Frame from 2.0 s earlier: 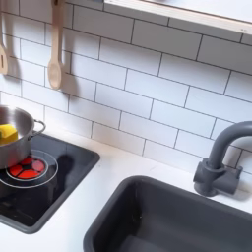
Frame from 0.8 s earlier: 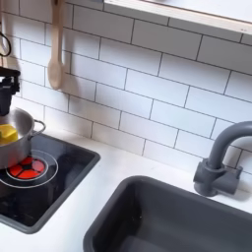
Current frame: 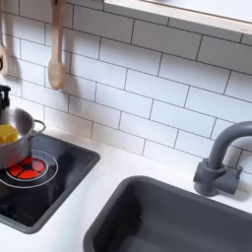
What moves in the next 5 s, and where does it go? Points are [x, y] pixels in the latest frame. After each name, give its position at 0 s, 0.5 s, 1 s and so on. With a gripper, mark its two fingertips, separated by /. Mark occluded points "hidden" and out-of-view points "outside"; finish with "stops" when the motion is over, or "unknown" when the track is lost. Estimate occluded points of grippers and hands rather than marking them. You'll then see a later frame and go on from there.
orange toy carrot: hidden hidden hidden hidden hidden hidden hidden hidden [1, 119] [6, 157] [23, 172]
gripper: outside outside outside outside outside outside outside outside outside/[4, 146] outside/[19, 165] [9, 170]/[34, 180]

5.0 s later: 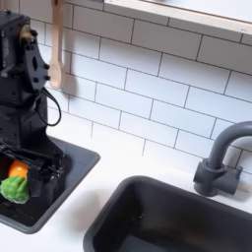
orange toy carrot: [23, 172] [41, 178] [58, 182] [76, 186] [100, 195] [119, 199] [120, 246] [134, 247] [147, 248] [151, 248] [153, 248]
gripper: [9, 170]/[34, 180] [26, 178]/[49, 190] [41, 178]/[61, 193] [60, 182]/[79, 198] [84, 192]/[102, 211] [102, 193]/[120, 213] [104, 187]/[129, 215] [86, 174]/[112, 201] [59, 172]/[86, 197] [19, 159]/[52, 178] [16, 158]/[49, 176]

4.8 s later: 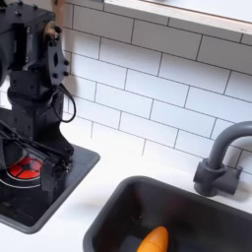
orange toy carrot: [151, 248] [154, 248] [156, 249] stops
gripper: [16, 158]/[49, 176] [14, 161]/[48, 177] [7, 147]/[42, 158] [6, 134]/[40, 143] [9, 121]/[41, 129] outside/[30, 120] outside/[20, 120] outside/[11, 119] outside/[5, 122] outside/[4, 129] outside/[3, 137]

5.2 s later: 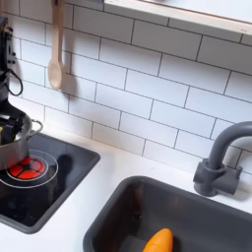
gripper: outside/[3, 138] outside/[2, 141] outside/[2, 143] outside outside outside outside/[5, 128] outside outside outside/[2, 139] outside/[0, 139]

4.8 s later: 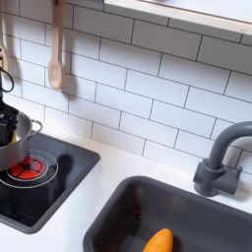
gripper: outside/[1, 139] outside outside outside outside outside outside outside outside outside outside

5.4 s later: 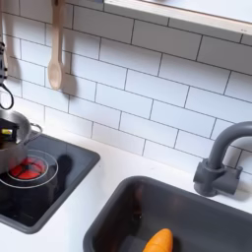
gripper: outside outside outside outside outside outside/[10, 131] outside/[23, 136] [9, 138]/[40, 149] [25, 147]/[56, 161] [44, 158]/[74, 175] [62, 168]/[91, 190]

